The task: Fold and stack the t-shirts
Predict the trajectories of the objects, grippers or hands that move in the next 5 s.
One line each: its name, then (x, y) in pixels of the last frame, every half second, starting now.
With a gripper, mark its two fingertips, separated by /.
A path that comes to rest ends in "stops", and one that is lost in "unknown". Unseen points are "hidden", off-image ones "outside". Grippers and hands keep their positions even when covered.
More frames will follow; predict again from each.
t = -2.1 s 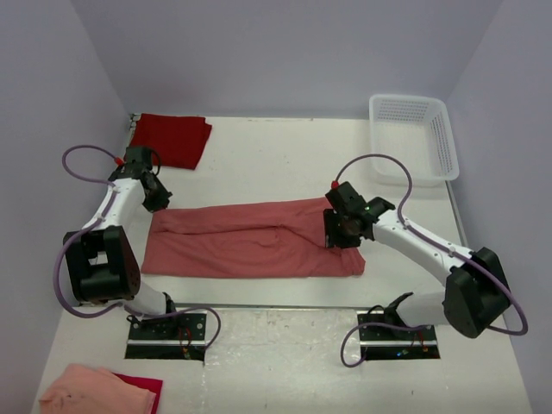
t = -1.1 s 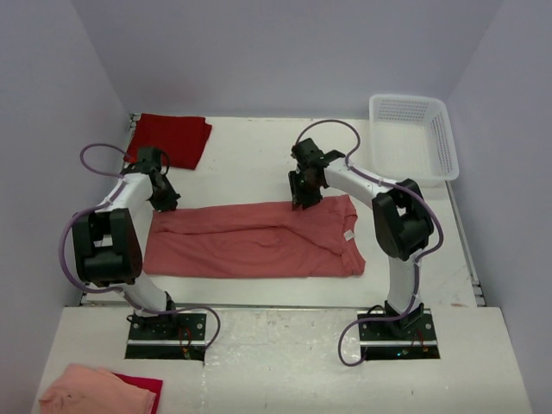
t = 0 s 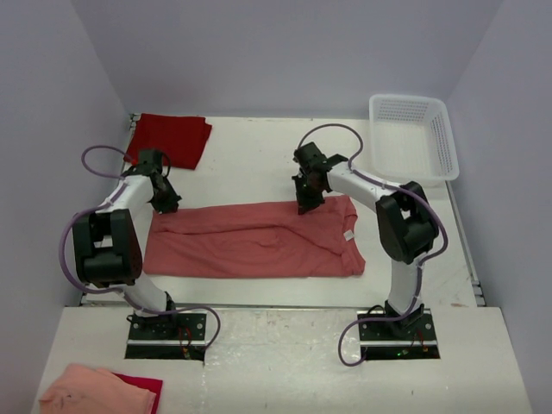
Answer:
robot's left gripper: (176, 210)/(176, 210) (174, 209)/(174, 209) (172, 216)/(172, 216) (172, 231)/(172, 231) (164, 244)/(164, 244) (182, 217)/(182, 217) (175, 224)/(175, 224) (168, 240)/(168, 240) (166, 245)/(166, 245) (171, 248)/(171, 248) (193, 241)/(193, 241)
robot's right gripper: (300, 212)/(300, 212) (286, 278)/(302, 271) (280, 238)/(288, 236) (277, 244)/(286, 240) (283, 248)/(294, 244) (294, 226)/(302, 225) (313, 225)/(313, 225) (313, 233)/(313, 233) (304, 225)/(304, 225) (297, 204)/(297, 204) (296, 186)/(296, 186)

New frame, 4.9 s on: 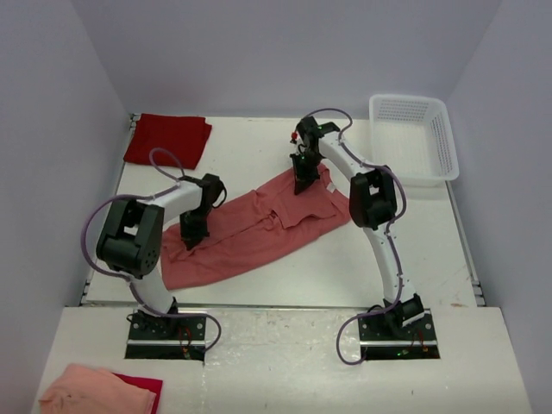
salmon pink t-shirt: (255, 229) (255, 228) (255, 226) (253, 223) (258, 210) (239, 203) (230, 201) (230, 204) (231, 207) (242, 211) (257, 211)
robot's left gripper: (188, 248)/(188, 248) (211, 212)/(211, 212) (295, 190)/(295, 190) (305, 205)/(305, 205) (305, 180)/(305, 180) (261, 156)/(261, 156) (253, 155)/(253, 155) (253, 156)/(253, 156) (253, 158)/(253, 158) (266, 160)/(266, 160) (278, 160)/(278, 160)
robot's right gripper: (296, 193)/(296, 193) (305, 129)/(305, 129) (327, 196)/(327, 196) (334, 230)/(334, 230) (302, 253)/(302, 253) (246, 243)/(246, 243) (211, 259)/(211, 259) (220, 281)/(220, 281) (233, 291)/(233, 291) (257, 295)/(257, 295) (273, 292)/(273, 292)

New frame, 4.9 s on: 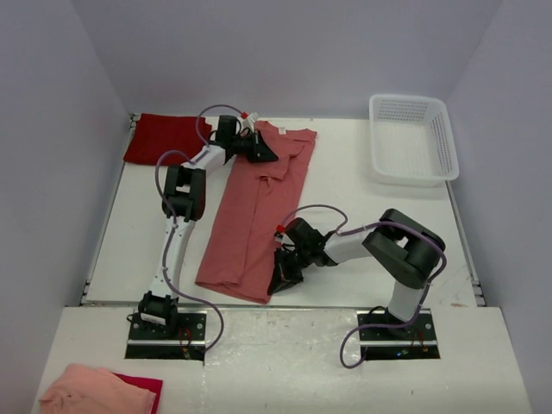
salmon pink t-shirt: (256, 211) (262, 206) (266, 202) stops
robot's left gripper: (278, 160)/(278, 160) (279, 156)/(279, 156) (277, 150)/(277, 150) (279, 155)/(279, 155) (278, 125)/(279, 124) (228, 182)/(238, 180) (216, 230)/(226, 228) (222, 227)/(230, 225) (220, 232)/(228, 230) (219, 236)/(226, 234) (218, 237)/(226, 235)
robot's right gripper: (271, 293)/(271, 293) (281, 286)/(281, 286) (291, 277)/(291, 277) (296, 274)/(298, 274) (305, 280)/(322, 279) (302, 281)/(323, 282) (292, 279)/(305, 283) (289, 286)/(301, 291) (291, 281)/(301, 287) stops

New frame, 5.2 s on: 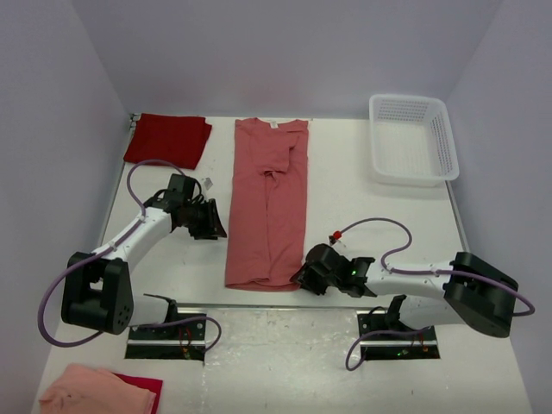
robot's left gripper: (218, 237)/(226, 235) (218, 239)/(225, 237) (220, 245)/(227, 242) (219, 266)/(232, 262) (224, 280)/(234, 276) (226, 283)/(235, 279) (231, 285)/(233, 284) (232, 284)/(232, 284) (227, 284)/(227, 284) (226, 284)/(226, 284) (233, 283)/(233, 283)
robot's right gripper: (293, 280)/(299, 285) (299, 284)/(302, 286) (301, 286)/(301, 286) (301, 286)/(301, 286) (303, 287)/(303, 287) (302, 287)/(302, 287) (302, 287)/(302, 287) (303, 287)/(303, 287) (308, 289)/(308, 289) (308, 289)/(308, 289) (315, 286)/(315, 286)

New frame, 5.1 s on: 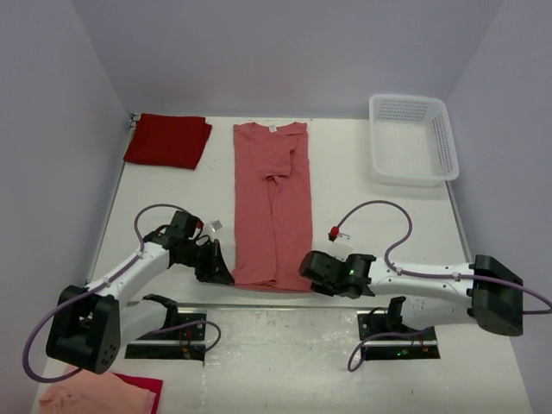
salmon pink t-shirt: (273, 208) (273, 191) (273, 183) (273, 179) stops
robot's left gripper: (234, 282)/(234, 282) (242, 250)/(242, 250) (250, 212)/(250, 212) (242, 192)/(242, 192) (246, 180)/(246, 180) (249, 181)/(249, 181) (225, 155)/(244, 147) (278, 184)/(278, 184) (289, 179)/(289, 179) (290, 180)/(290, 180) (289, 172)/(289, 172)
robot's right gripper: (315, 284)/(315, 284) (317, 243)/(317, 243) (309, 207)/(309, 207) (306, 185)/(306, 185) (307, 181)/(307, 181) (305, 172)/(305, 171) (297, 145)/(322, 142) (295, 166)/(295, 166) (285, 204)/(285, 204) (283, 214)/(283, 214) (282, 221)/(282, 221)

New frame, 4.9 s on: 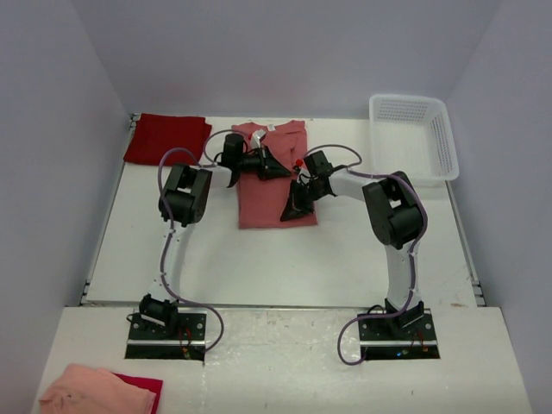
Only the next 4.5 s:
salmon pink t-shirt: (273, 175) (273, 175) (273, 177) (273, 178) (273, 178) (273, 179) (272, 192) (272, 206) (273, 214) (273, 215)
robot's left gripper: (290, 174)/(290, 174) (283, 168)/(283, 168) (275, 153)/(275, 153) (274, 129)/(274, 129) (265, 212)/(265, 212) (260, 220)/(260, 220) (253, 236)/(253, 236) (251, 252)/(251, 252) (247, 259)/(247, 259) (244, 239)/(244, 239)
robot's right gripper: (282, 219)/(282, 219) (282, 221)/(282, 221) (281, 223)/(281, 223) (283, 188)/(287, 188) (301, 214)/(301, 214) (303, 222)/(303, 222) (303, 235)/(303, 235) (299, 256)/(299, 256) (297, 266)/(300, 266) (300, 258)/(314, 258)

